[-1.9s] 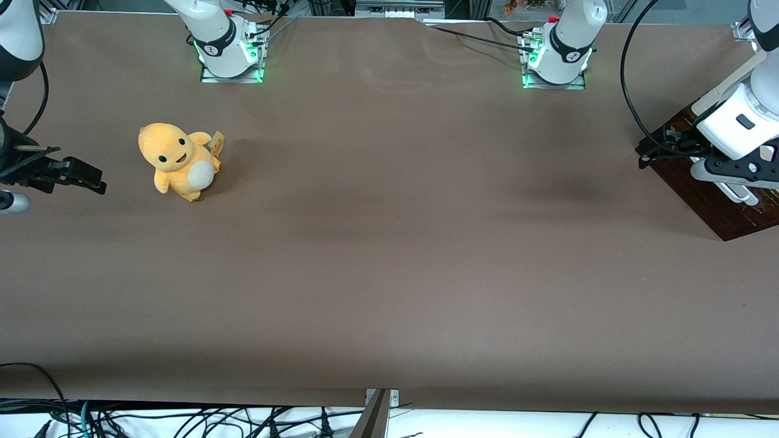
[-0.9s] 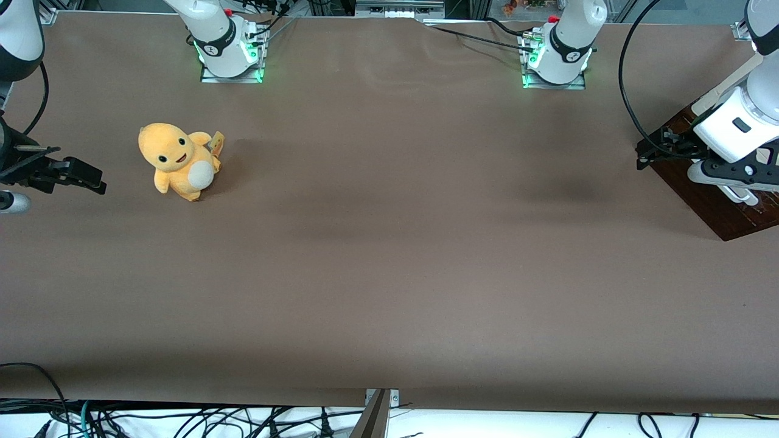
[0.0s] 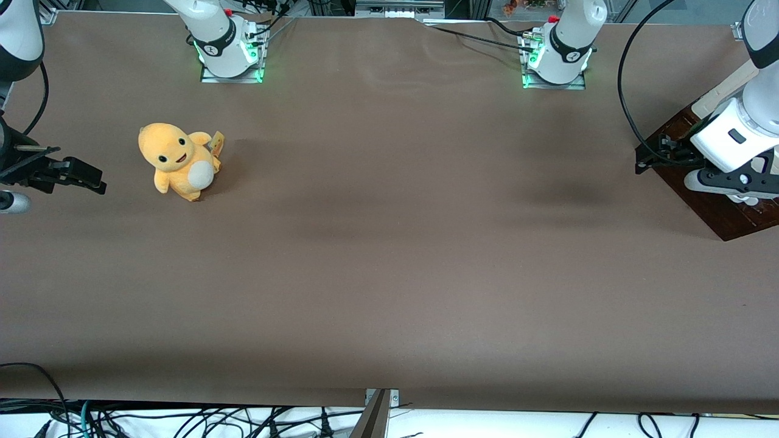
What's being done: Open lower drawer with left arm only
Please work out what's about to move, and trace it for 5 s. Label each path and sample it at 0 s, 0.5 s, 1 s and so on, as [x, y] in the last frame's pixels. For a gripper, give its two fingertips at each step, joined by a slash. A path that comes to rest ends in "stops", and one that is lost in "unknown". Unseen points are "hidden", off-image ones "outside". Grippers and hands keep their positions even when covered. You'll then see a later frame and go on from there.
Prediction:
gripper: [638, 170]/[686, 175] [638, 176]/[685, 180] [637, 185]/[684, 189] [673, 175]/[728, 171] [666, 179]/[715, 163] [658, 183]/[691, 166] [677, 179]/[708, 161] [693, 180]/[721, 165] [703, 178]/[726, 166] [708, 173]/[719, 167] [708, 170]/[714, 167]

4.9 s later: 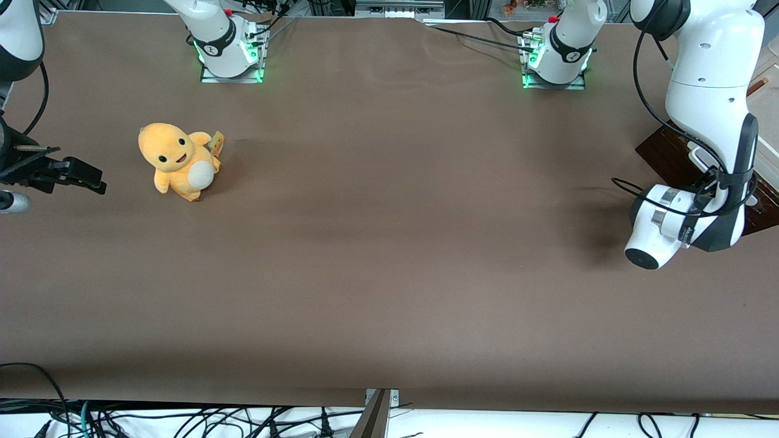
dark wooden drawer with white handle: [738, 173] [738, 173] [735, 174] [724, 181] [720, 183] [717, 186] stops
gripper: [709, 171]/[715, 167] [708, 170]/[714, 167] [705, 173]/[711, 170] [689, 183]/[695, 180] [686, 189]/[692, 186] [681, 191]/[687, 188] [680, 192]/[685, 189] [672, 195]/[692, 184] [666, 203]/[698, 186] [632, 201]/[673, 183] [621, 196]/[669, 183]

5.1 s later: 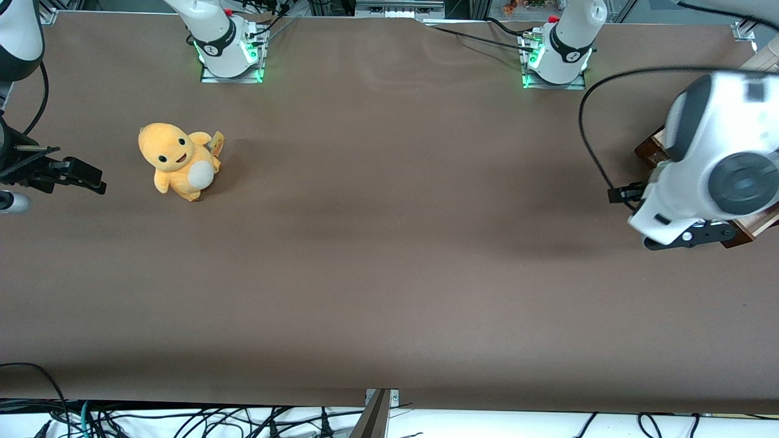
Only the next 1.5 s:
gripper: [621, 193]/[670, 184] [622, 175]/[671, 174] [624, 166]/[674, 173] [635, 168]/[685, 174]

